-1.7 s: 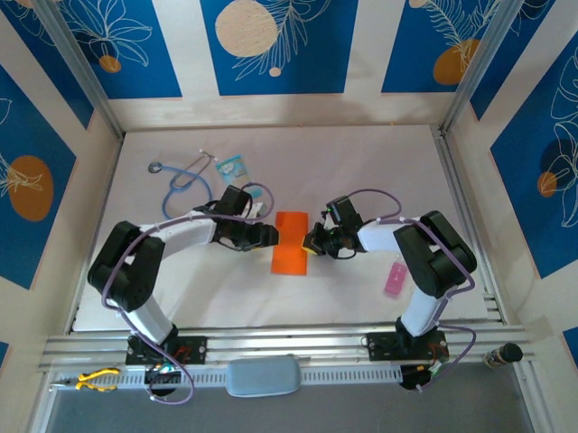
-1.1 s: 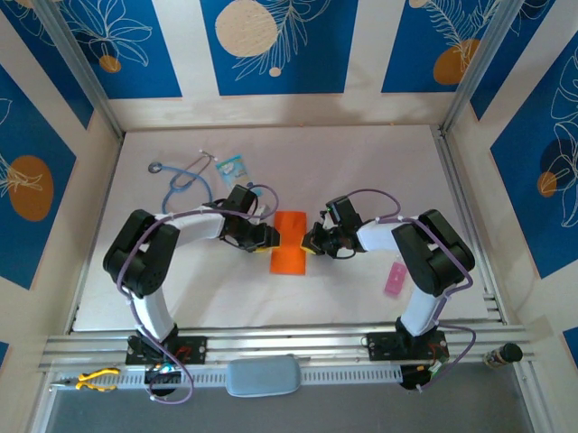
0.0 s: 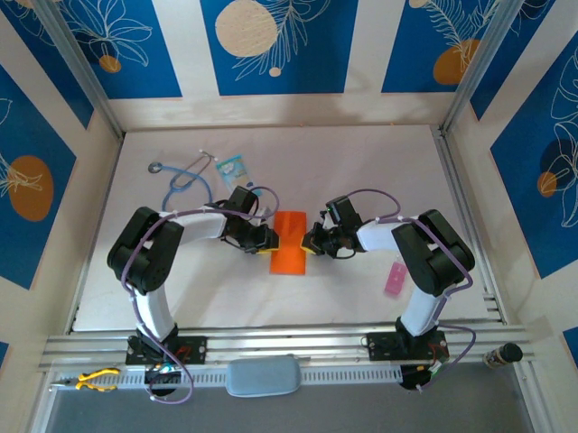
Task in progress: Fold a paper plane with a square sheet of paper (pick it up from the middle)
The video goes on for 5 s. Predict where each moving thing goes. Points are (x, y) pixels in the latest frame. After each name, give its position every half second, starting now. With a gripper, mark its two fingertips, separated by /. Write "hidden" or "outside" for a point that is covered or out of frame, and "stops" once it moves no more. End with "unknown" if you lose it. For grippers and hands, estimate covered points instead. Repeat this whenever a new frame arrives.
robot's left gripper: (272, 250)/(278, 248) (271, 248)/(272, 248) (270, 247)/(270, 246) (270, 244)/(271, 244) (270, 244)/(271, 244) (270, 244)/(271, 244) (271, 244)/(271, 244) (270, 244)/(271, 244) (270, 244)/(271, 244) (254, 234)/(266, 229) (271, 217)/(277, 214)
robot's right gripper: (303, 246)/(303, 246) (302, 246)/(303, 247) (299, 244)/(309, 247) (278, 266)/(290, 256) (270, 267)/(281, 253) (270, 271)/(280, 257) (273, 268)/(279, 259) (275, 265)/(278, 262) stops

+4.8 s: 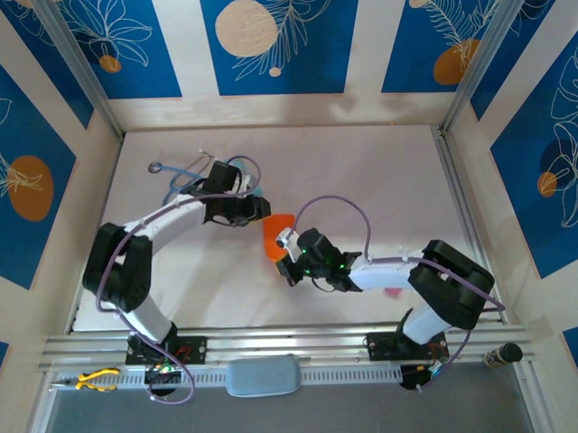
robot's left gripper: (261, 218)/(270, 214) (276, 223)/(280, 221) (274, 232)/(277, 231) stops
robot's right gripper: (278, 262)/(278, 262) (276, 263)/(276, 263) (279, 261)/(279, 261) (285, 256)/(285, 256) (289, 256)/(289, 256) stops

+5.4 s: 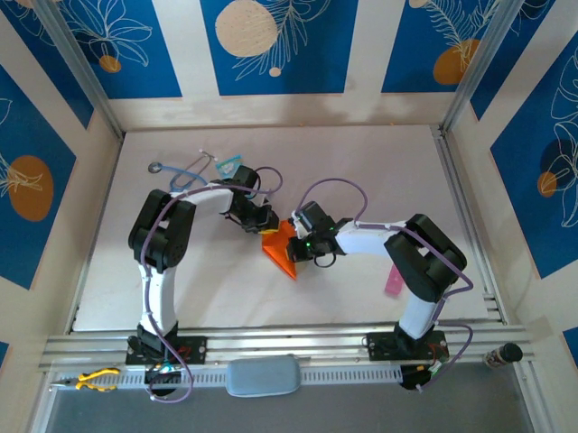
robot's left gripper: (273, 231)/(277, 230) (269, 222)/(273, 221) (267, 241)/(268, 240) (277, 252)/(277, 252) (279, 253)/(280, 252) (277, 258)/(278, 258) stops
robot's right gripper: (291, 254)/(291, 254) (291, 254)/(291, 254) (291, 254)/(291, 254) (291, 254)/(291, 254) (291, 254)/(291, 254) (291, 255)/(291, 255) (289, 248)/(299, 248) (286, 261)/(286, 261) (279, 264)/(279, 264) (285, 274)/(285, 274) (280, 271)/(280, 271)

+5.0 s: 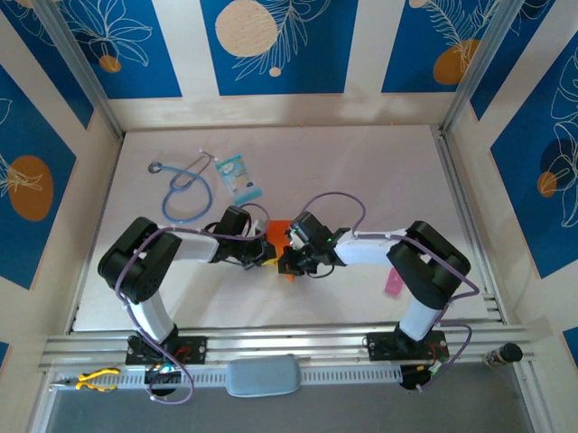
robot's left gripper: (277, 259)/(278, 259) (277, 259)/(278, 259) (277, 258)/(278, 258) (274, 254)/(275, 254) (274, 254)/(275, 253) (275, 251)/(275, 251) (279, 252)/(280, 252) (268, 247)/(269, 247) (259, 240)/(259, 240) (271, 241)/(272, 241) (268, 248)/(269, 248)
robot's right gripper: (280, 271)/(280, 271) (286, 277)/(286, 277) (297, 282)/(297, 282) (286, 265)/(286, 265) (283, 264)/(283, 264) (283, 267)/(283, 267) (284, 266)/(284, 266) (284, 267)/(284, 267) (284, 267)/(284, 267) (284, 267)/(284, 267) (281, 261)/(281, 261)

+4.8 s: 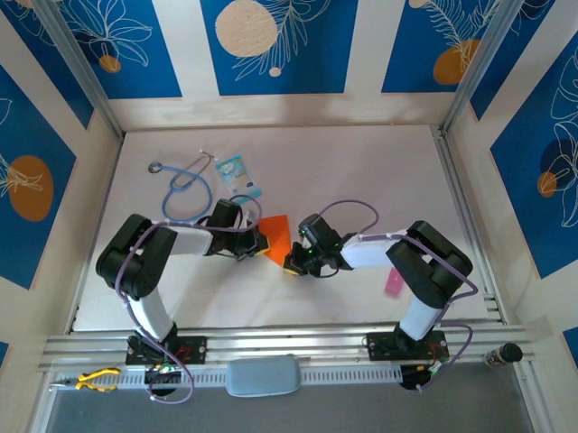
robot's left gripper: (269, 248)/(269, 248) (268, 248)/(269, 248) (268, 248)/(269, 248) (268, 248)/(269, 248) (268, 253)/(269, 253) (251, 240)/(259, 236) (251, 241)/(258, 237) (251, 241)/(258, 236) (251, 241)/(259, 236) (250, 243)/(258, 237) (253, 246)/(261, 239)
robot's right gripper: (286, 267)/(286, 267) (275, 259)/(275, 259) (286, 269)/(286, 269) (300, 276)/(300, 276) (299, 264)/(302, 265) (288, 250)/(295, 252) (286, 245)/(291, 246) (286, 247)/(290, 248) (287, 247)/(287, 247) stops

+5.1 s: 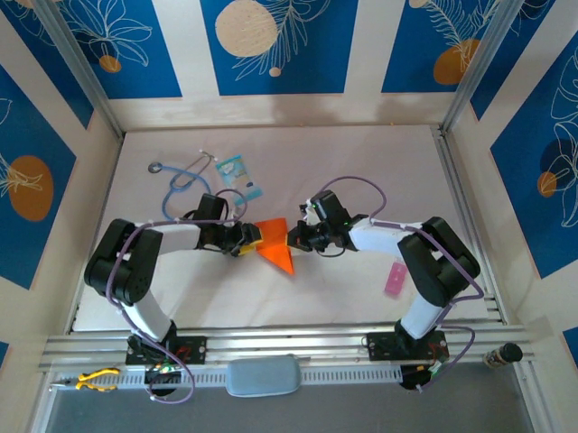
orange sheet of paper: (275, 242) (275, 243) (278, 243) (273, 239) (268, 236) (265, 236) (264, 237) stops
robot's left gripper: (253, 247)/(262, 240) (257, 245)/(262, 240) (260, 241)/(261, 240) (258, 236)/(259, 236) (251, 232)/(252, 232) (249, 231)/(250, 231) (252, 234)/(252, 233) (252, 234)/(252, 234) (252, 235)/(252, 235) (247, 235)/(257, 226) (250, 236)/(258, 229)
robot's right gripper: (288, 243)/(288, 243) (288, 243)/(288, 243) (289, 244)/(289, 244) (293, 241)/(300, 243) (306, 238)/(317, 240) (275, 257)/(286, 250) (268, 258)/(277, 249) (272, 255)/(278, 249) (274, 253)/(277, 250) stops

